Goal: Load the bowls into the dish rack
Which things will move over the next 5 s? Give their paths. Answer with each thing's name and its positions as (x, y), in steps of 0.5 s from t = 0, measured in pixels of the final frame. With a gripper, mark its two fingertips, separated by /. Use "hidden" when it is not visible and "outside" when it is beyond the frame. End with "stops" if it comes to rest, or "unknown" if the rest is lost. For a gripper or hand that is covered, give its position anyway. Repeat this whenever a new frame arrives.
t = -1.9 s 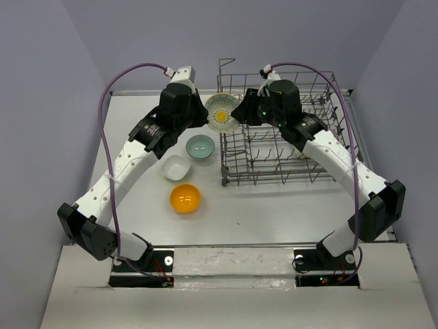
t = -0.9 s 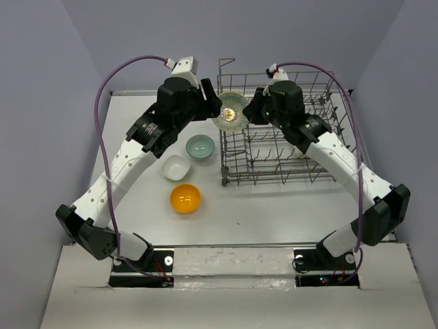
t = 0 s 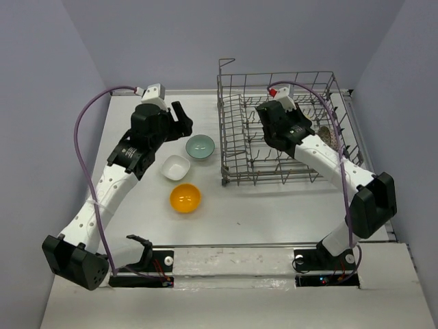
yellow and blue patterned bowl: (299, 123) (295, 135) (290, 136) (289, 138) (287, 140) stops
robot's left gripper: (173, 124)/(192, 121) (168, 127)/(185, 124) (168, 127)/(186, 123) (170, 129)/(187, 125) (170, 130)/(187, 126) (170, 129)/(188, 126) (169, 131)/(186, 127) (160, 151)/(176, 143) (171, 153)/(184, 147) (178, 146)/(190, 141) (181, 147)/(192, 143)
robot's right gripper: (310, 122)/(311, 121) (302, 128)/(302, 128) (298, 128)/(298, 128) (296, 129)/(297, 129) (292, 135)/(293, 135) (286, 136)/(291, 134) (283, 132)/(291, 130) (284, 118)/(296, 118) (280, 123)/(292, 123) stops

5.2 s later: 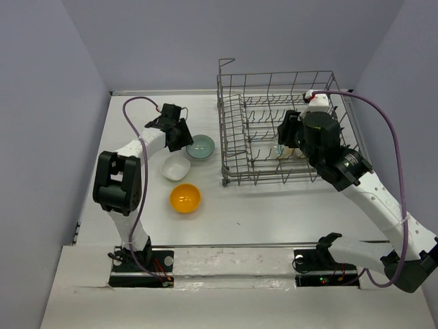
pale green bowl: (200, 147) (200, 147) (201, 147) (202, 147) (201, 130) (201, 114) (208, 107) (217, 109) (218, 110) hidden hidden
robot's left gripper: (182, 148)/(192, 144) (185, 149)/(193, 147) (188, 150)/(192, 149) (189, 149)/(189, 149) (178, 117)/(178, 117) (177, 106)/(177, 106) (195, 106)/(195, 106) (203, 109)/(203, 109) (200, 107)/(209, 106) (187, 101)/(207, 99) (160, 126)/(179, 122)
robot's right gripper: (279, 126)/(292, 126) (279, 127)/(291, 127) (279, 127)/(291, 127) (278, 128)/(291, 128) (274, 123)/(287, 123) (240, 107)/(252, 106) (224, 105)/(236, 104) (226, 107)/(232, 106) (232, 107)/(232, 107) (268, 84)/(269, 84) (328, 68)/(328, 68)

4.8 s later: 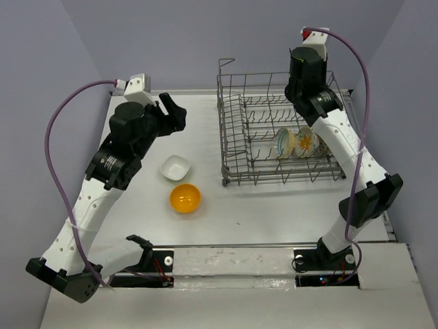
pale green bowl: hidden hidden (318, 85) (317, 93) (322, 85) (322, 89) (323, 93) (323, 93) (323, 93) (321, 94) (319, 95)
robot's left gripper: (165, 113)/(185, 109) (159, 132)/(177, 128) (159, 136)/(176, 132) (157, 136)/(174, 131) (157, 137)/(174, 132) (158, 137)/(176, 132) stops
robot's right gripper: (322, 70)/(323, 70) (328, 74)/(328, 74) (328, 75)/(328, 75) (325, 85)/(325, 85) (331, 77)/(331, 77) (334, 79)/(334, 79) (331, 85)/(331, 85) (330, 85)/(330, 85) (330, 86)/(330, 86) (327, 86)/(328, 86) (323, 86)/(324, 86)

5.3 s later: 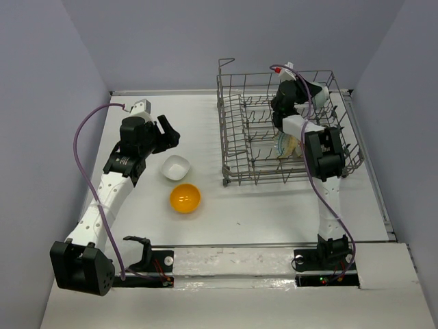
robot's right gripper: (318, 87)/(320, 86) (317, 88)/(320, 86) (317, 88)/(319, 87) (315, 90)/(318, 88) (314, 92)/(318, 90) (313, 95)/(318, 91) (313, 95)/(320, 91) (315, 96)/(324, 91) (317, 97)/(327, 94) (316, 99)/(327, 95) (313, 100)/(325, 97)

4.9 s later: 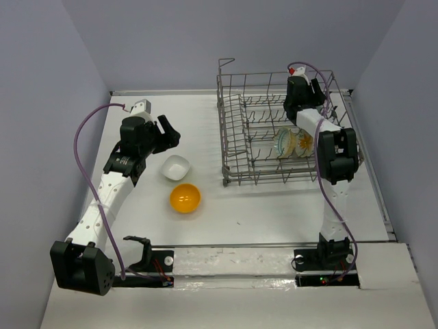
robot's left gripper: (162, 139)/(179, 134) (162, 139)/(179, 134) (162, 139)/(179, 134) (161, 139)/(178, 134) (151, 157)/(167, 148) (154, 174)/(167, 162) (158, 180)/(169, 168) (162, 185)/(174, 175) (172, 200)/(185, 192) (175, 200)/(183, 194) (180, 204)/(186, 200)
robot's right gripper: (314, 100)/(326, 97) (311, 100)/(324, 97) (306, 97)/(320, 94) (299, 88)/(314, 87) (296, 61)/(313, 64) (273, 95)/(287, 97) stops

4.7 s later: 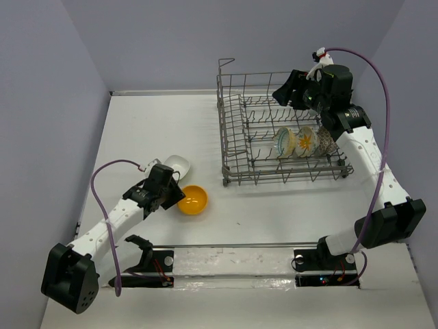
orange bowl: (192, 199) (192, 195) (195, 169) (195, 133) (200, 129) (206, 123) (211, 117) (249, 85) (300, 75) (303, 81) (300, 85)
robot's left gripper: (177, 200)/(184, 195) (183, 202)/(183, 202) (187, 172)/(187, 172) (185, 136)/(185, 136) (186, 132)/(186, 132) (186, 130)/(186, 130) (179, 127)/(196, 123) (166, 118)/(186, 113) (151, 142)/(169, 136) (150, 139)/(168, 132) (151, 139)/(169, 132)
robot's right gripper: (272, 94)/(286, 96) (272, 94)/(286, 96) (250, 102)/(263, 101) (208, 115)/(223, 109) (210, 119)/(224, 113) (210, 122)/(219, 118) (217, 116)/(218, 116) (283, 72)/(284, 72) (313, 74)/(313, 73) (314, 75)/(315, 75) (309, 78)/(309, 78)

